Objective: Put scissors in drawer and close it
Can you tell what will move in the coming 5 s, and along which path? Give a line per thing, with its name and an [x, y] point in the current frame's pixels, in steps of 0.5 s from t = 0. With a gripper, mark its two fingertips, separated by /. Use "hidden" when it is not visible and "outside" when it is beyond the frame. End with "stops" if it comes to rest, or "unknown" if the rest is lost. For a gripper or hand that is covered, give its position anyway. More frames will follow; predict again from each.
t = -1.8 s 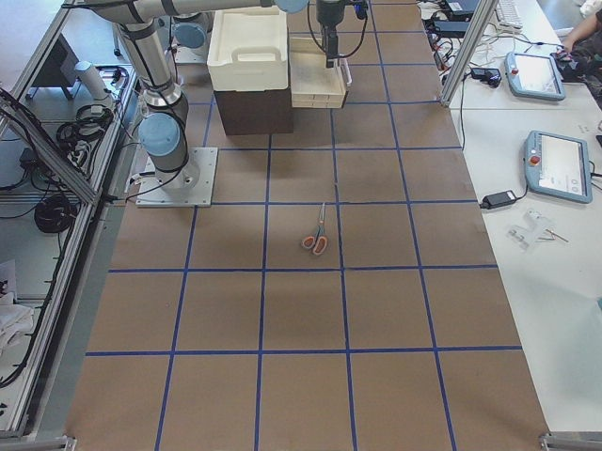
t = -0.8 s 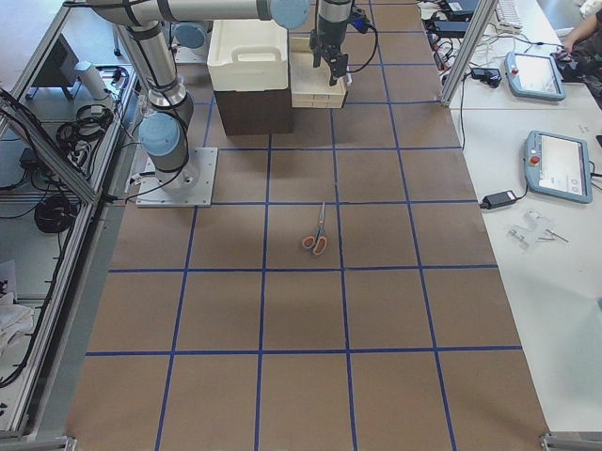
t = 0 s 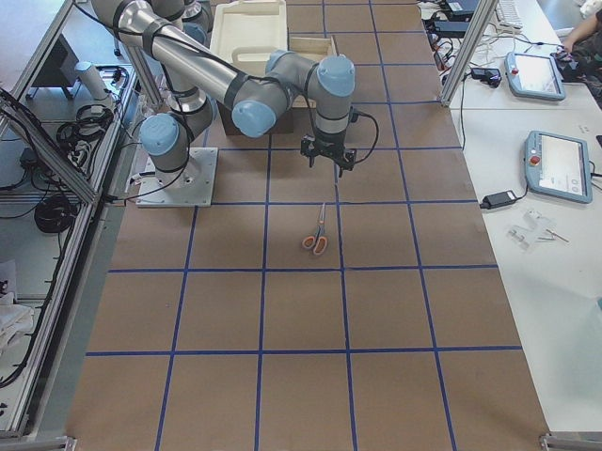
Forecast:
orange-handled scissors: [317, 233] [317, 233] [317, 233] [317, 233] [317, 233] [319, 234] [320, 234] [330, 227] [341, 219] [346, 170] [348, 103]
robot's right gripper: [313, 165]/[339, 174] [311, 198]/[339, 203] [311, 227]/[338, 233] [310, 226]/[336, 230] [310, 226]/[334, 229] [314, 229]/[330, 230] [315, 229]/[328, 231] [318, 229]/[326, 231] [333, 225]/[342, 226] [354, 164]/[363, 163] [351, 95]/[360, 96]

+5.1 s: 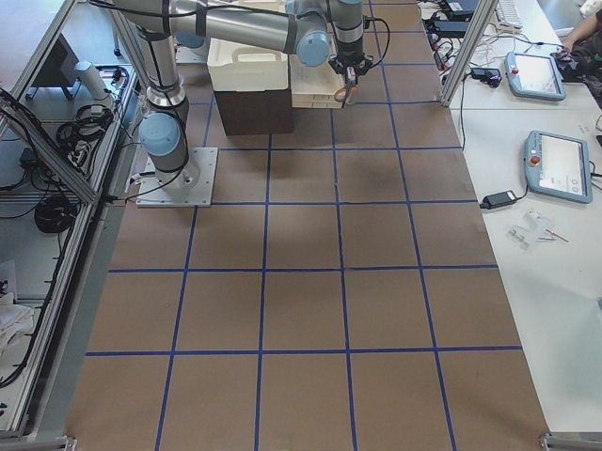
orange-handled scissors: [348, 86] [337, 76] [326, 67] [319, 70] [312, 72] [306, 75] stops
robot's left gripper: outside outside outside outside outside outside outside outside outside [344, 3]/[348, 13] [363, 25]/[367, 35]
robot's right gripper: [348, 84]/[357, 84] [336, 64]/[344, 65] [323, 64]/[330, 64] [310, 66]/[317, 66] [305, 69]/[312, 70] [303, 72]/[310, 73] [298, 72]/[312, 74] [306, 52]/[329, 54] [319, 46]/[345, 52] [323, 47]/[340, 61] [326, 51]/[331, 69]

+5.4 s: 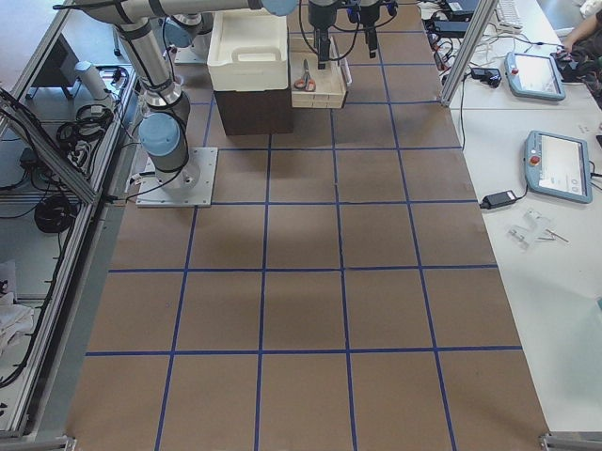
wooden drawer with white handle: [318, 72] [318, 72] [318, 72] [318, 72] [317, 72] [314, 72] [312, 72] [307, 72] [301, 72] [294, 72] [287, 72]
robot's left gripper: [368, 44]/[373, 57] [362, 59]/[365, 74] [362, 63]/[366, 79] [354, 69]/[359, 85] [351, 73]/[356, 89] [348, 72]/[354, 88] [343, 73]/[349, 88] [339, 69]/[346, 84] [337, 68]/[344, 83] [331, 67]/[337, 83] [325, 67]/[325, 83]

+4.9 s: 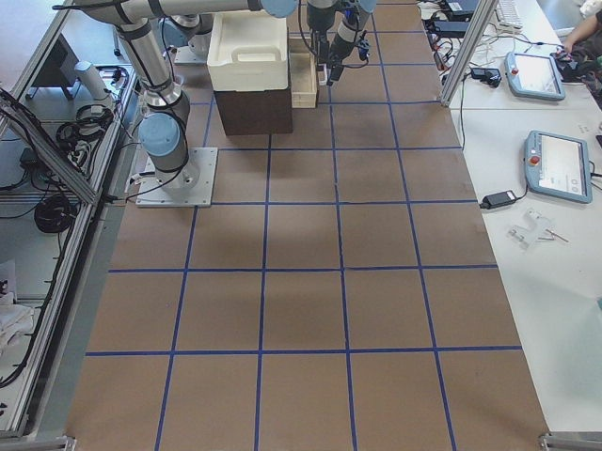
wooden drawer with white handle: [290, 72] [282, 72] [274, 72] [267, 72] stops
robot's left gripper: [327, 67]/[329, 83] [319, 66]/[317, 81] [309, 65]/[305, 80] [306, 63]/[302, 78] [305, 62]/[302, 77] [318, 59]/[316, 73] [327, 27]/[326, 41] [325, 2]/[325, 15] outside outside outside

